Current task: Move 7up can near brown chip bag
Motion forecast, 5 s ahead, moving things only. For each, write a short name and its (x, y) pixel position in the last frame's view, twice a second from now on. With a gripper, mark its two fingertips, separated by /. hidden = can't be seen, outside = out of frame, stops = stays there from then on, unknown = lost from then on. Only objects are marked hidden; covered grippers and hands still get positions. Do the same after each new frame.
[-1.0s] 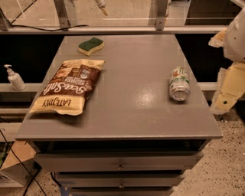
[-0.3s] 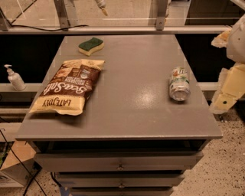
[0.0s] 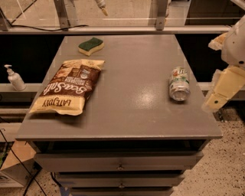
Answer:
7up can: (179, 84) (179, 84) (179, 84) (179, 84) (179, 84) (179, 84) (179, 84) (175, 81) (168, 73) (161, 62) (147, 66)
robot gripper with yellow fingers: (205, 109)/(210, 46) (196, 105)/(209, 50) (195, 105)/(211, 52) (187, 99)/(207, 55) (176, 96)/(200, 60) (170, 96)/(193, 68) (164, 96)/(185, 73) (165, 93)/(177, 78) (163, 87)/(170, 75) (159, 78)/(166, 66) (147, 82)/(154, 69)

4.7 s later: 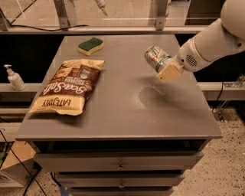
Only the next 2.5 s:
7up can: (160, 62) (140, 67) (123, 74) (106, 81) (105, 87) (110, 90)
robot gripper with yellow fingers: (158, 78)/(165, 66) (141, 84)/(148, 70) (124, 91)/(132, 76) (109, 99)/(117, 83) (101, 105)/(114, 83) (98, 109)/(117, 80)

